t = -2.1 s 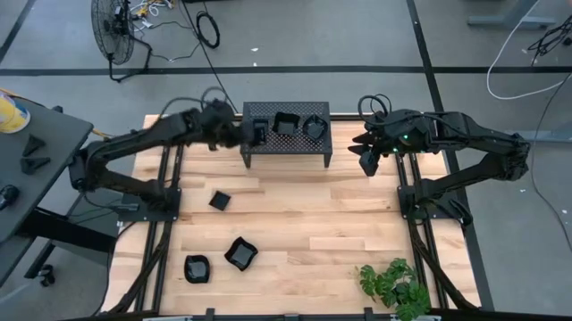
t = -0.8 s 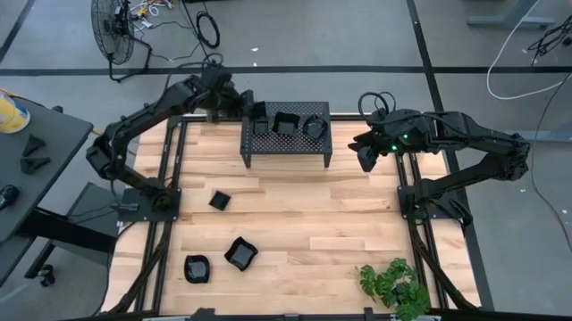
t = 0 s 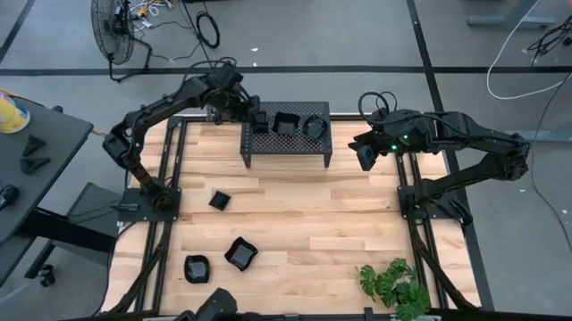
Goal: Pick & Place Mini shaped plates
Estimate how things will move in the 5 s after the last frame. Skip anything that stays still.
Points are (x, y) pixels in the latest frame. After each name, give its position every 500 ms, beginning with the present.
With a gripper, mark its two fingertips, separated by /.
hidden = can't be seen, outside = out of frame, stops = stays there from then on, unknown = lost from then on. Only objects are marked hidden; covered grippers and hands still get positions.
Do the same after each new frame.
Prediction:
robot's left gripper: (253, 121)/(253, 121) (253, 123)/(253, 122) (254, 124)/(254, 124) (253, 124)/(256, 124) (250, 123)/(255, 121) (232, 135)/(237, 136) (224, 159)/(229, 162) (211, 183)/(217, 186) (204, 190)/(217, 196) (206, 195)/(218, 199) (209, 197)/(220, 200)

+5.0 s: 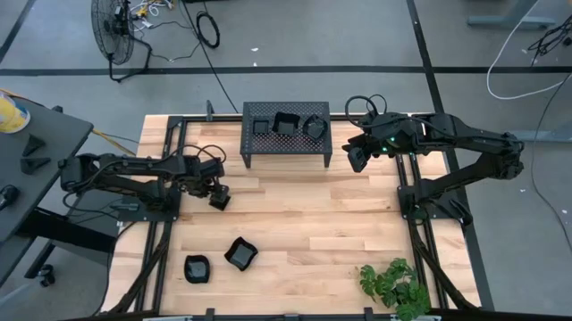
small black square dish: (220, 201) (220, 201) (220, 201) (221, 201) (222, 201) (224, 195) (227, 186) (232, 172) (243, 134) (253, 121) (260, 122)
robot's left gripper: (209, 197)/(220, 200) (213, 200)/(222, 202) (215, 200)/(220, 202) (215, 201)/(217, 202) (215, 203)/(215, 203) (215, 204)/(215, 204) (221, 197)/(221, 197) (223, 174)/(223, 174) (236, 138)/(236, 138) (246, 126)/(246, 126) (253, 125)/(253, 125)

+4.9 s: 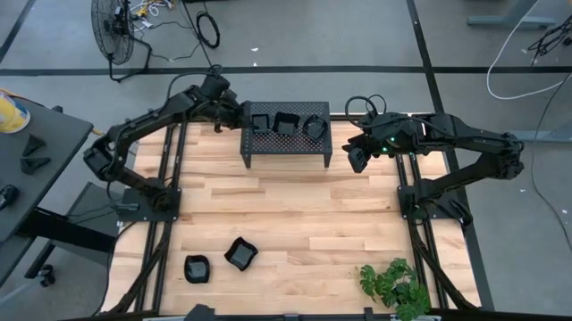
robot's left gripper: (254, 125)/(254, 125) (252, 122)/(252, 122) (254, 124)/(254, 124) (254, 125)/(254, 125) (253, 125)/(256, 124) (248, 125)/(252, 124) (233, 139)/(237, 139) (235, 169)/(238, 172) (231, 199)/(239, 205) (226, 227)/(233, 235) (229, 236)/(237, 245)

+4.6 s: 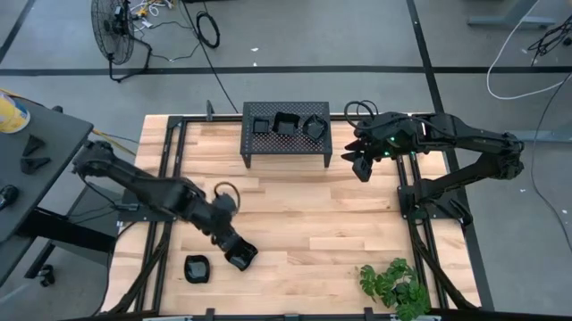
black wavy-edged dish: (240, 253) (240, 253) (240, 253) (240, 254) (239, 255) (238, 255) (243, 247) (258, 214) (271, 164) (281, 121) (290, 106)
robot's left gripper: (226, 231)/(233, 240) (229, 237)/(237, 246) (229, 238)/(237, 247) (229, 241)/(237, 249) (232, 245)/(235, 247) (232, 247)/(233, 247) (236, 240)/(237, 240) (252, 208)/(252, 208) (274, 167)/(274, 167) (271, 119)/(271, 119) (284, 102)/(284, 102)

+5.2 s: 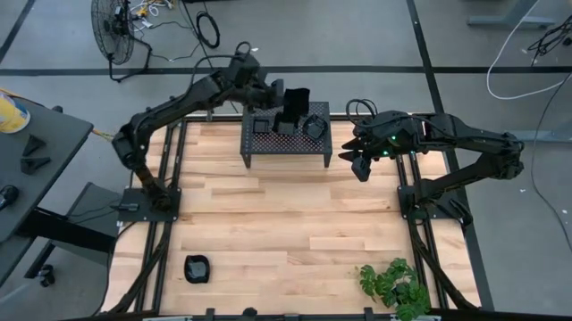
black wavy-edged dish: (296, 102) (289, 119) (287, 119) (286, 119) stops
robot's left gripper: (288, 103)/(288, 103) (280, 117)/(280, 117) (276, 117)/(277, 117) (277, 117)/(278, 117) (277, 118)/(278, 118) (275, 118)/(280, 117) (275, 119)/(280, 118) (257, 142)/(261, 147) (250, 179)/(253, 187) (234, 220)/(233, 228) (214, 242)/(211, 249)

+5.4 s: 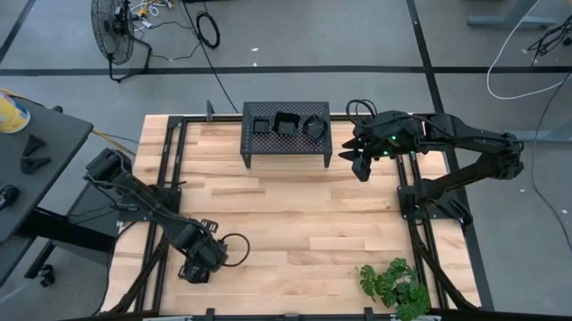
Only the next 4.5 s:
robot's left gripper: (205, 253)/(202, 260) (201, 252)/(198, 260) (200, 254)/(198, 261) (198, 256)/(197, 262) (197, 259)/(197, 260) (195, 262)/(195, 262) (193, 264)/(193, 264) (199, 258)/(199, 260) stops

